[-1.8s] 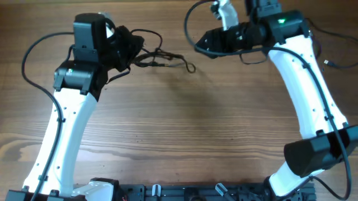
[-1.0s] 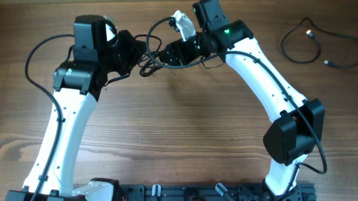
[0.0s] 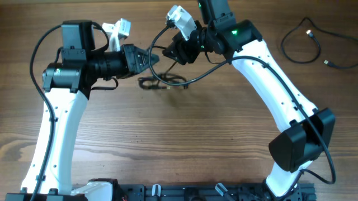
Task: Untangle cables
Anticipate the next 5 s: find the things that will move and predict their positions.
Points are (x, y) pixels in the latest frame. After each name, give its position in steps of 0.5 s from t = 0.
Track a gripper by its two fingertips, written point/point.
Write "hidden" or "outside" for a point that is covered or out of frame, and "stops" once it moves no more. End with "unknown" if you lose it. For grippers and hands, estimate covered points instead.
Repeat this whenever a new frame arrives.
long black cable: (163, 79) (178, 98) (181, 106) (181, 106) (181, 106) (182, 104) (176, 99) (162, 81) (156, 82) (161, 76) (184, 65)
looped black cable: (161, 82) (175, 102) (179, 107) (179, 107) (179, 107) (180, 106) (172, 100) (160, 79) (155, 80) (156, 75) (164, 59)
robot's left gripper: (156, 59)/(158, 58) (138, 71)/(153, 64) (153, 95)/(165, 92) (151, 97)/(163, 94) (162, 122)/(168, 121) (161, 116)/(168, 114) (152, 107)/(153, 107) (142, 74)/(142, 74) (140, 74)/(140, 74) (140, 75)/(140, 75) (148, 48)/(149, 48)
robot's right gripper: (165, 53)/(173, 40) (187, 43)/(187, 42) (202, 52)/(219, 52) (209, 49)/(227, 50) (208, 50)/(226, 51) (209, 52)/(227, 52) (194, 53)/(207, 51) (163, 62)/(173, 57) (149, 63)/(159, 56) (169, 50)/(170, 50) (230, 50)/(230, 50)

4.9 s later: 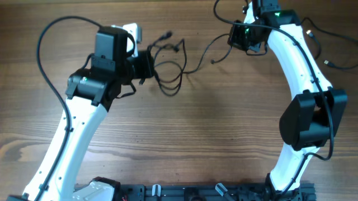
long black cable: (185, 64) (180, 67) (180, 68) (185, 66) (189, 86) (195, 105) (199, 113) (199, 114) (199, 112) (169, 81) (166, 67)
looped black cable: (165, 60) (161, 52) (159, 48) (158, 51) (162, 56) (189, 76) (209, 91) (210, 92) (205, 88) (137, 64) (91, 65)
robot's left gripper: (151, 58)/(151, 58) (142, 46)/(142, 46) (142, 47)/(142, 47) (142, 49)/(142, 48) (130, 61)/(131, 60) (114, 70)/(123, 66) (172, 70)/(185, 68) (194, 79)/(203, 77) (197, 78)/(197, 78) (115, 37)/(115, 37) (53, 56)/(53, 56)
robot's right gripper: (230, 44)/(230, 44) (206, 37)/(222, 38) (154, 37)/(165, 36) (142, 48)/(144, 48) (227, 40)/(228, 40) (255, 38)/(256, 38) (250, 39)/(250, 39) (250, 39)/(250, 39) (250, 39)/(250, 39) (250, 42)/(250, 42) (276, 50)/(276, 50)

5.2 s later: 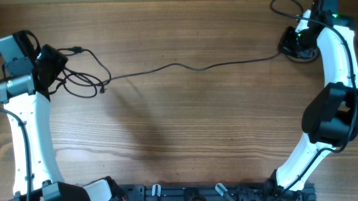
long black cable: (173, 68) (162, 87) (172, 80) (181, 73) (185, 67) (182, 57) (211, 42) (285, 55) (325, 79) (329, 81) (333, 82)
looped black cable: (82, 73) (119, 78) (122, 78) (126, 77) (128, 77) (128, 83) (123, 93) (119, 94) (124, 93) (134, 91) (143, 90)
robot's left gripper: (58, 59)/(58, 59) (124, 54)/(124, 54) (126, 56)/(126, 56) (126, 56)/(126, 56) (126, 56)/(126, 56) (123, 61)/(123, 61) (114, 73)/(114, 73) (114, 73)/(114, 73) (118, 72)/(118, 72) (135, 69)/(135, 69) (141, 68)/(141, 68)
robot's right gripper: (278, 49)/(278, 49) (214, 50)/(227, 51) (190, 61)/(209, 62) (164, 66)/(180, 70) (166, 64)/(166, 64) (180, 42)/(180, 42) outside outside outside outside (307, 18)/(329, 35)

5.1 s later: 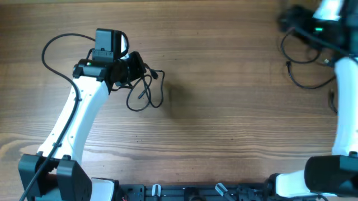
looped black cable: (145, 89) (164, 97) (181, 99) (178, 94) (177, 95) (176, 96) (207, 71) (304, 56) (331, 68) (342, 75) (345, 76)
robot's left gripper: (143, 68)/(143, 68) (164, 77)/(164, 77) (175, 86)/(189, 81) (150, 80)/(170, 71) (109, 81)/(122, 70) (109, 83)/(122, 71) (109, 83)/(122, 71) (111, 83)/(125, 71) (129, 77)/(145, 67) (129, 78)/(152, 65) (129, 78)/(152, 65)
robot's right gripper: (276, 19)/(301, 31) (238, 33)/(264, 40) (219, 43)/(246, 47) (205, 54)/(231, 56) (171, 80)/(177, 80) (168, 93)/(174, 92) (180, 78)/(180, 78) (312, 40)/(313, 41) outside outside (309, 47)/(345, 55)

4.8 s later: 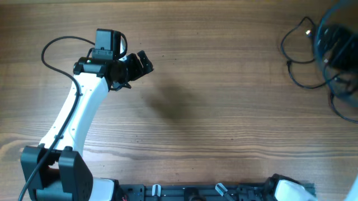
robot's left gripper: (129, 78)/(152, 65) (129, 78)/(152, 65) (129, 78)/(152, 65) (129, 78)/(152, 65) (129, 78)/(152, 65) (129, 78)/(152, 65) (120, 86)/(145, 75) (98, 67)/(129, 61) (95, 91)/(124, 90) (91, 103)/(122, 103) (95, 106)/(124, 107)
robot's right gripper: (310, 34)/(342, 46) (311, 53)/(347, 63) (273, 69)/(313, 62) (259, 98)/(290, 94) (253, 104)/(281, 102) stops

